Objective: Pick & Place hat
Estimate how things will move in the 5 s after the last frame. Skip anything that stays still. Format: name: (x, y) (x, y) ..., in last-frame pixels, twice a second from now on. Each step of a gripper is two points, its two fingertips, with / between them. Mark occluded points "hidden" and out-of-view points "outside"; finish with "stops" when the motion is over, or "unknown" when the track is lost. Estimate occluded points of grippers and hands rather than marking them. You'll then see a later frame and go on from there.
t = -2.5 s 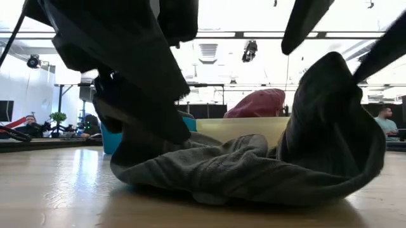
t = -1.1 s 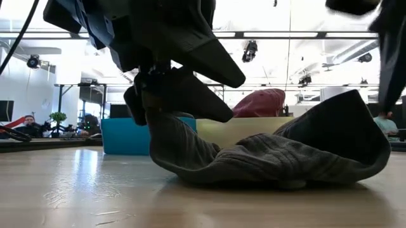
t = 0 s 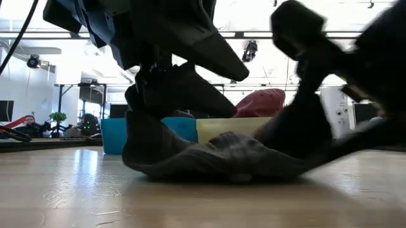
dark gray baseball cap: (230, 149) (193, 110) (174, 70) (160, 82) (162, 96) (164, 106) (167, 108) (170, 110) (168, 114) (165, 117) (171, 116)
robot's left gripper: (228, 112)/(239, 80) outside outside outside outside outside outside (135, 74)/(142, 69) (148, 113)/(155, 107) (165, 116)/(171, 109) (146, 105)/(151, 100)
robot's right gripper: (304, 169)/(275, 141) (262, 80)/(262, 80) outside (154, 47)/(154, 47) (151, 61)/(151, 61) (179, 99)/(179, 99) (192, 99)/(193, 100) (207, 86)/(210, 88) (195, 104)/(201, 106) (194, 125)/(198, 124) (201, 102)/(204, 100)

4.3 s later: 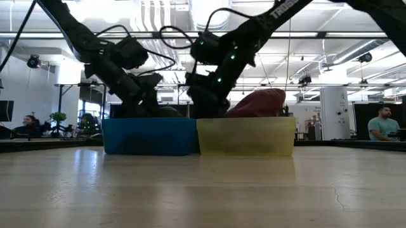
dark gray baseball cap: (162, 117) (169, 116) (173, 116) (171, 116) (187, 116) (194, 116) (194, 116) (192, 117) (190, 117) stops
blue plastic bin: (151, 136) (152, 136) (152, 136) (151, 136) (173, 136) (187, 136) (187, 136) (201, 137) (203, 137) (202, 137) (191, 137)
yellow plastic bin: (246, 136) (247, 136) (247, 136) (247, 137) (265, 137) (278, 137) (278, 137) (282, 137) (282, 137) (281, 137) (273, 137)
maroon cap: (257, 111) (258, 111) (259, 111) (257, 112) (264, 113) (273, 114) (273, 114) (279, 115) (280, 115) (278, 116) (266, 116)
robot's left gripper: (159, 126)/(165, 121) (154, 101)/(159, 95) (133, 102)/(136, 96) (111, 117)/(112, 113) (129, 135)/(133, 130) (134, 117)/(137, 111) (134, 120)/(136, 108) (197, 145)/(203, 140) (172, 142)/(175, 141) (121, 127)/(131, 123) (138, 130)/(147, 125)
robot's right gripper: (192, 128)/(197, 127) (201, 117)/(203, 115) (211, 90)/(211, 92) (269, 103)/(258, 108) (269, 128)/(265, 128) (287, 105)/(283, 107) (339, 118)/(342, 116) (317, 127)/(321, 124) (321, 125)/(325, 121) (314, 119)/(325, 119) (277, 131)/(284, 132)

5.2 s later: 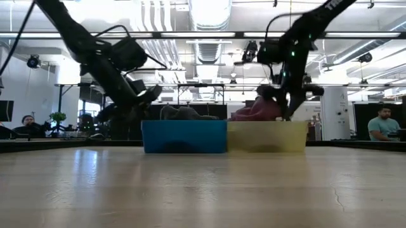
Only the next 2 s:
dark gray baseball cap: (187, 117) (199, 117) stops
blue plastic bin: (185, 137) (202, 137) stops
yellow plastic bin: (267, 137) (284, 137) stops
maroon cap: (259, 116) (269, 115) stops
robot's left gripper: (145, 131)/(154, 127) (161, 105)/(168, 100) (147, 19)/(146, 5) (133, 30)/(130, 14) (122, 48)/(118, 33)
robot's right gripper: (281, 119)/(287, 118) (276, 65)/(282, 66) outside outside/(317, 11) (335, 8)/(329, 18)

